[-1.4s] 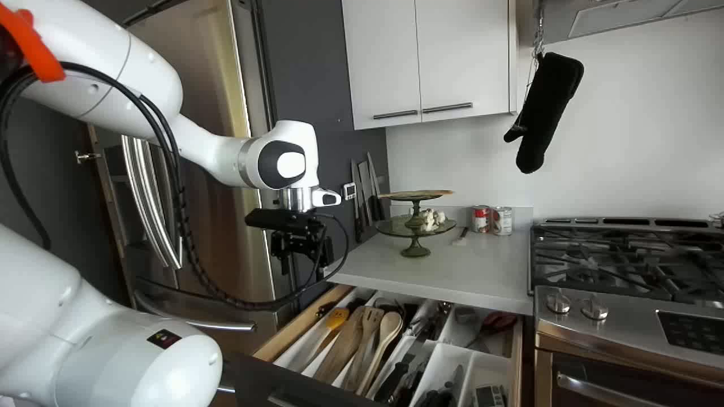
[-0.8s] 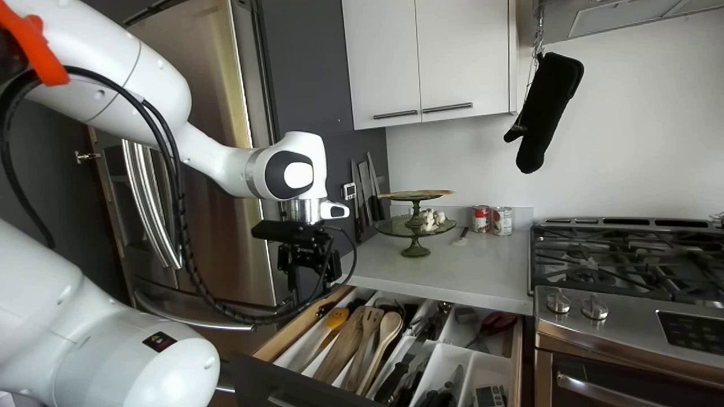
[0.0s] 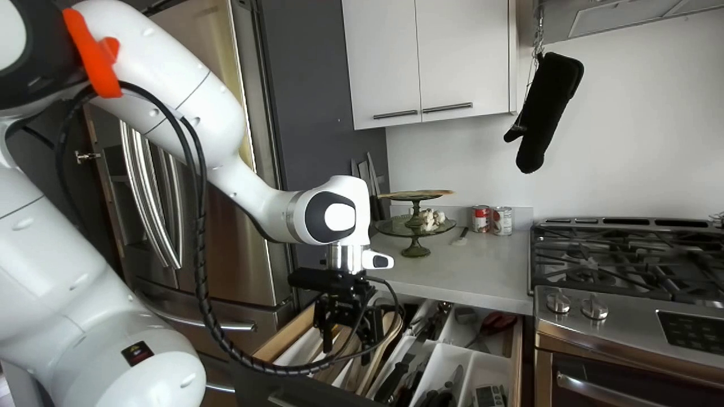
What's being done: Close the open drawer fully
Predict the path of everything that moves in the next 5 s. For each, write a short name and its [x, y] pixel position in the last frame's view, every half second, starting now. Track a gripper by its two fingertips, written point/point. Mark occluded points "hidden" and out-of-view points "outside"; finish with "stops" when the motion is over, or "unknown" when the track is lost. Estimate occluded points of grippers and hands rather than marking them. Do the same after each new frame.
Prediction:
dark gray utensil drawer: [387, 357] [387, 357] [387, 357] [391, 355] [399, 351] [408, 346] [415, 340] [419, 336] [421, 334] [423, 331] [427, 327]
gripper: [367, 364]/[331, 354] outside/[354, 399] outside outside [420, 390]/[420, 390] [425, 363]/[425, 362] [452, 346]/[452, 346] [458, 338]/[458, 338] [461, 336]/[461, 336] [478, 338]/[477, 338] [481, 329]/[480, 329]

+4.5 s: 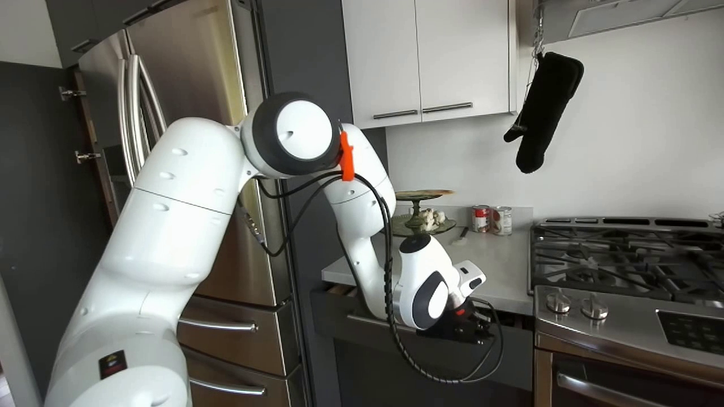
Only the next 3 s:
gripper: [478, 338]/[478, 338] [481, 329]/[480, 329] [483, 324]/[482, 324] [483, 323]/[483, 323] [479, 333]/[477, 332] [476, 359]/[454, 353] [447, 360]/[413, 352]

